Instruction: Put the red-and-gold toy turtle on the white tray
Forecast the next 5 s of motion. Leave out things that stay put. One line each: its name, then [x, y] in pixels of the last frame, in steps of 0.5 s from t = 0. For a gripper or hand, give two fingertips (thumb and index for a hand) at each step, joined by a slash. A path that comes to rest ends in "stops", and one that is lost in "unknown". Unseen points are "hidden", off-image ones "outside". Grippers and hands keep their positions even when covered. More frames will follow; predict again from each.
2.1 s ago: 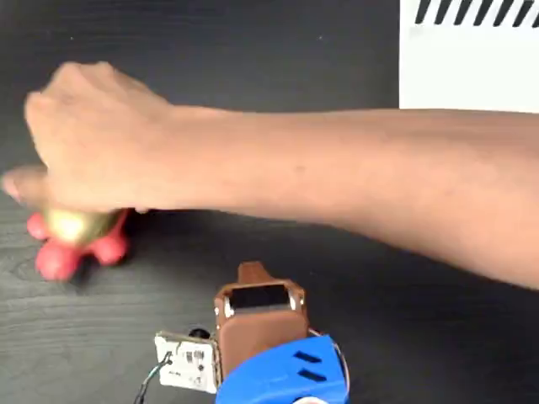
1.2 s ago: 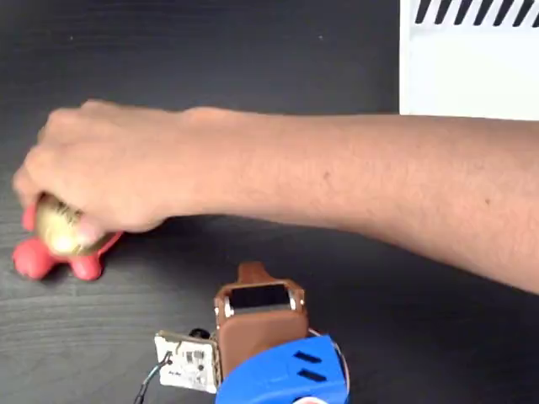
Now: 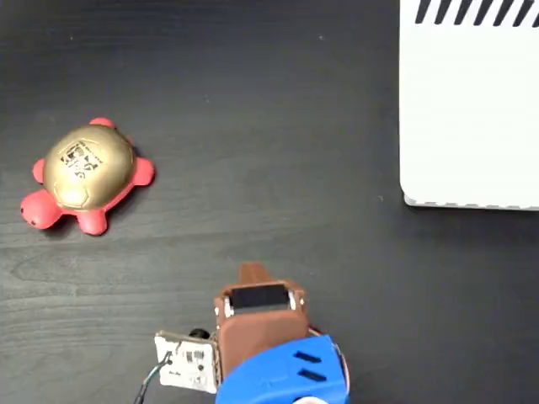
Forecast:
white slotted tray: [483, 101] [483, 101] [483, 101] [483, 101] [479, 101] [464, 103] [455, 102] stops
human hand: outside outside outside outside outside [529, 13]/[506, 12] [524, 47]/[507, 3] outside outside outside outside

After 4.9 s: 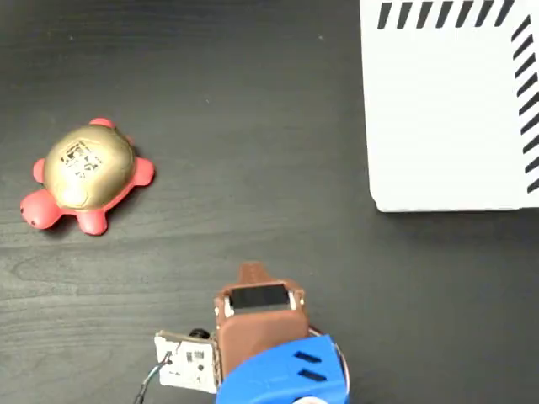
brown robot gripper: [250, 263]/[252, 272] [250, 263]/[252, 272] [247, 264]/[248, 273] [230, 266]/[233, 274] [180, 226]/[185, 236] [106, 141]/[114, 155] [87, 137]/[111, 185] [74, 122]/[110, 198] [78, 127]/[112, 203] [81, 132]/[115, 207] [89, 143]/[117, 203]

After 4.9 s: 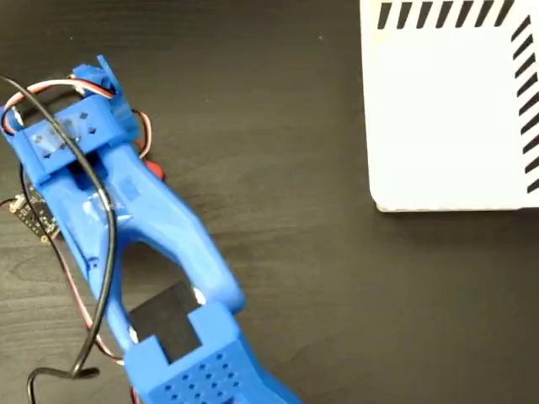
red-and-gold toy turtle: [97, 174] [107, 173] [145, 135] [268, 97] [406, 21] [456, 34] [465, 72] [470, 112] [463, 116] [456, 118] [455, 118]
brown robot gripper: [88, 143]/[115, 203] [96, 141]/[125, 201] [135, 92]/[161, 168] [258, 39]/[275, 133] [416, 0]/[404, 64] [473, 0]/[450, 77] [482, 35]/[458, 110] [487, 73]/[464, 146] [492, 43]/[467, 109] [496, 7]/[471, 67] [312, 1]/[310, 46]

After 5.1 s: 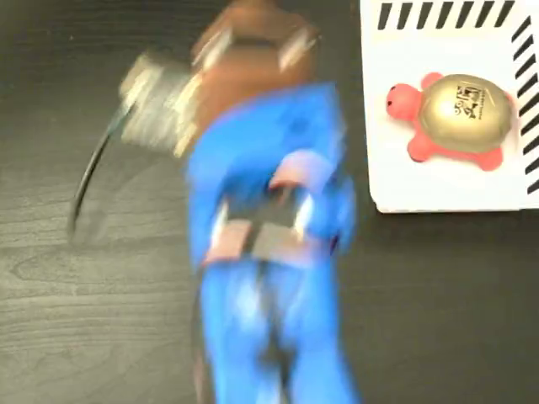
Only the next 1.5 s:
brown robot gripper: [250, 2]/[256, 42] [234, 168]/[237, 184] [250, 251]/[252, 260] [249, 264]/[251, 273]

